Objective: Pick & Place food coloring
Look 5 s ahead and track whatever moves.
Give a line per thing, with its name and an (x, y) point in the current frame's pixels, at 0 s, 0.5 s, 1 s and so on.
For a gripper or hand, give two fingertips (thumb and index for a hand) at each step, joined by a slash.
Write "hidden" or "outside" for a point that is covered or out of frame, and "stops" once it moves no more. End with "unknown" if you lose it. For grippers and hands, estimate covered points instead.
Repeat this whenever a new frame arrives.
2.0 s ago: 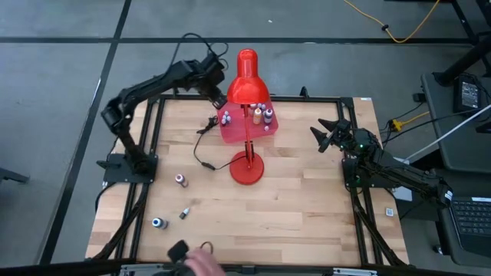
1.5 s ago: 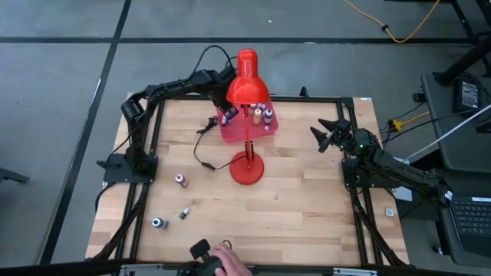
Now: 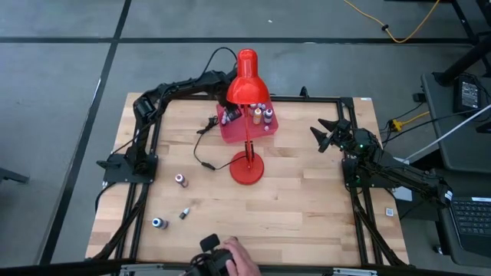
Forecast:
human hand: (229, 262)/(223, 245) (220, 271)/(216, 251) outside outside outside outside outside outside outside outside outside
robot's left gripper: (232, 107)/(234, 111) (219, 98)/(224, 105) (201, 128)/(210, 136) (202, 157)/(213, 163) (202, 187)/(211, 195) (195, 198)/(201, 208) (189, 205)/(195, 215) (185, 209)/(191, 218) (185, 210)/(191, 219) (186, 208)/(191, 215) (187, 209)/(190, 214)

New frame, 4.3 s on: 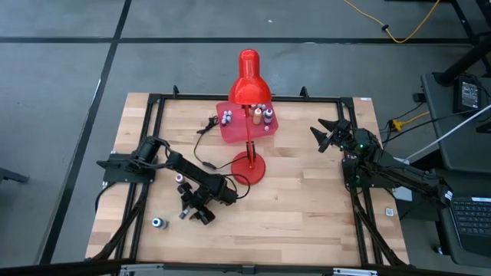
small dark dropper bottle: (184, 214) (185, 214) (186, 214) (193, 207) hidden hidden hidden hidden hidden hidden (229, 128)
robot's left gripper: (185, 209)/(191, 217) (186, 208)/(190, 214) (189, 210)/(190, 212) (199, 194)/(200, 195) (201, 135)/(202, 136) (218, 112)/(220, 113) (231, 122)/(232, 124) (233, 124)/(234, 125) (231, 123)/(234, 127) (231, 118)/(234, 122) (204, 122)/(210, 127)

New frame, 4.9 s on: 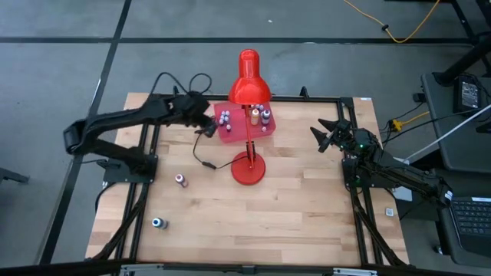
human hand: outside outside outside outside outside outside outside outside (194, 269)/(194, 257) (203, 270)/(200, 257) (215, 270)/(208, 257)
robot's left gripper: (209, 118)/(214, 123) (185, 151)/(194, 156) (179, 167)/(188, 171) (175, 173)/(184, 179) (175, 175)/(184, 181) (176, 177)/(181, 180) (188, 154)/(193, 157) (203, 113)/(208, 115) (217, 101)/(220, 104) (226, 103)/(228, 106) (227, 105)/(230, 109)

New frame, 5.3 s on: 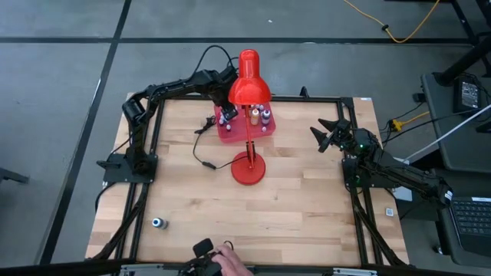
robot's left gripper: (227, 105)/(231, 111) (220, 103)/(225, 109) (196, 117)/(206, 124) (179, 153)/(187, 164) (169, 178)/(169, 192) (157, 201)/(158, 215) (156, 210)/(160, 222) (158, 216)/(162, 227) (157, 218)/(159, 224) (177, 194)/(179, 200) (194, 144)/(198, 148)

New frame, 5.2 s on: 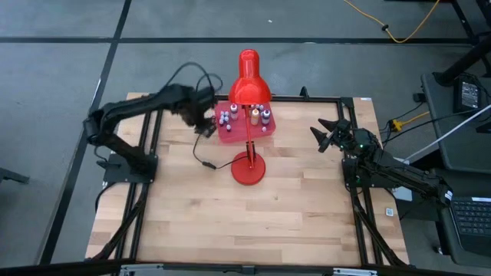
robot's left gripper: (198, 126)/(202, 129) (214, 113)/(218, 116) (216, 117)/(219, 121) (218, 122)/(221, 126) (217, 123)/(220, 127) (218, 116)/(223, 123) (202, 105)/(212, 115) (183, 125)/(190, 138) (187, 154)/(186, 167) (196, 165)/(189, 180) (194, 166)/(187, 180)

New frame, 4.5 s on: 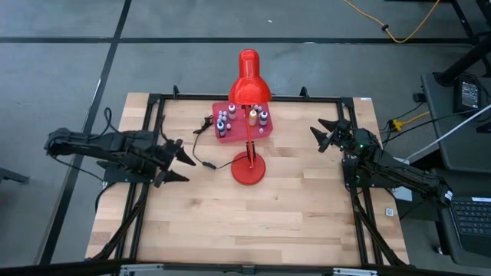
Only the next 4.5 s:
robot's left gripper: (196, 165)/(189, 180) (194, 166)/(187, 180) (190, 156)/(185, 172) (191, 160)/(185, 177) (195, 163)/(189, 179) (197, 164)/(192, 179) (200, 161)/(198, 175) (200, 158)/(199, 172) (196, 141)/(199, 155) (196, 142)/(198, 156)

